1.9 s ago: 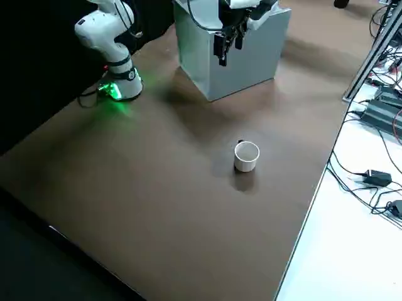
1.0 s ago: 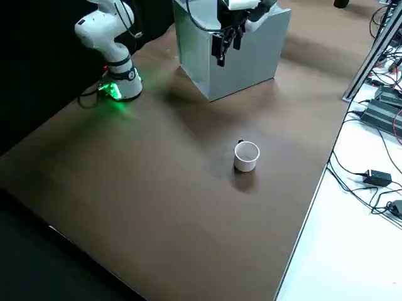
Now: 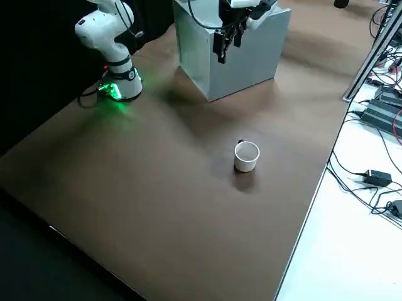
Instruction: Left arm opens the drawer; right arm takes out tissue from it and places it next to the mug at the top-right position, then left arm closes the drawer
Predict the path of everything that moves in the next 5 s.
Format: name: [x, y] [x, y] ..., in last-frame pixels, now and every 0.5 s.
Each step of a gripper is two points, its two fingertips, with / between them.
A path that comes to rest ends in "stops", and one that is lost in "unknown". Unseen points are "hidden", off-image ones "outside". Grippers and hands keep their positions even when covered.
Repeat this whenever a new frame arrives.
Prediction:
left gripper: [222, 63]/[237, 46] [223, 61]/[238, 45] [226, 59]/[240, 43] [227, 58]/[241, 42] [228, 58]/[241, 42] [229, 58]/[243, 42] stops
right gripper: outside outside [281, 18]/[276, 8] [279, 22]/[275, 12] [277, 29]/[272, 18] [274, 33]/[269, 22] [273, 33]/[269, 24] [272, 34]/[268, 25] [271, 33]/[267, 26] stops

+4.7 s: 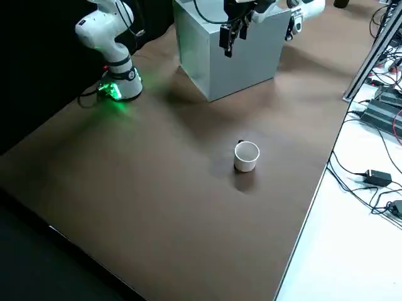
wooden drawer with grey front: hidden hidden hidden hidden hidden hidden [267, 23] [279, 20] [288, 17] stops
left gripper: [229, 56]/[243, 39] [229, 56]/[243, 38] [229, 55]/[243, 38] [229, 55]/[243, 37] [229, 54]/[243, 37] [229, 54]/[243, 37] [230, 53]/[244, 36] [239, 48]/[252, 30] [248, 41]/[259, 23] [258, 28]/[268, 15] [268, 15]/[277, 7]
right gripper: [269, 32]/[267, 28] [269, 32]/[267, 28] [269, 32]/[267, 29] [269, 32]/[268, 29] [272, 31]/[270, 29] [274, 30]/[273, 28] [278, 29]/[277, 26] [289, 25]/[288, 22] [299, 21]/[297, 18] [300, 20]/[299, 16] [302, 20]/[300, 14]

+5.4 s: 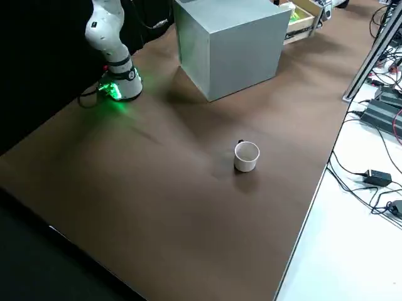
green and yellow tissue pack: [287, 15] [287, 15] [287, 15] [287, 15] [287, 15] [287, 15] [287, 15] [287, 16] [295, 7] [302, 5] [303, 15]
left gripper: [276, 4]/[285, 0] outside outside outside [277, 6]/[290, 0] [279, 9]/[290, 2] [280, 13]/[290, 4] [282, 13]/[288, 7] outside outside outside

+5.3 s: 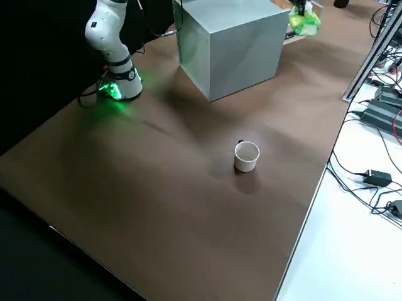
wooden drawer with grey front: [291, 16] [291, 16] [285, 18] [275, 21] hidden hidden hidden hidden hidden hidden hidden
green and yellow tissue pack: [305, 21] [285, 62] [269, 103] [263, 130] [261, 134] [259, 138] stops
left gripper: [300, 17]/[303, 12] [281, 57]/[284, 52] [266, 98]/[270, 93] [260, 128]/[265, 122] [260, 134]/[265, 125] [259, 140]/[266, 129] [255, 124]/[262, 113] [245, 89]/[255, 75] [232, 46]/[247, 29] [223, 31]/[239, 12] [216, 24]/[232, 7]
right gripper: outside outside outside [289, 10]/[284, 3] [285, 11]/[279, 4] [280, 13]/[274, 5] [278, 13]/[272, 5] [277, 12]/[272, 5] [277, 12]/[271, 4] [278, 10]/[272, 3] [279, 8]/[274, 2]

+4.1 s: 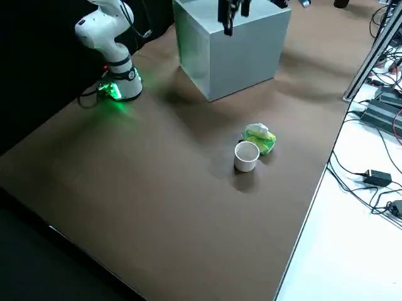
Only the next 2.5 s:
left gripper: [229, 35]/[245, 16] [221, 29]/[237, 11] [214, 23]/[230, 6] [213, 24]/[229, 7] [211, 25]/[228, 8] [209, 26]/[226, 10]

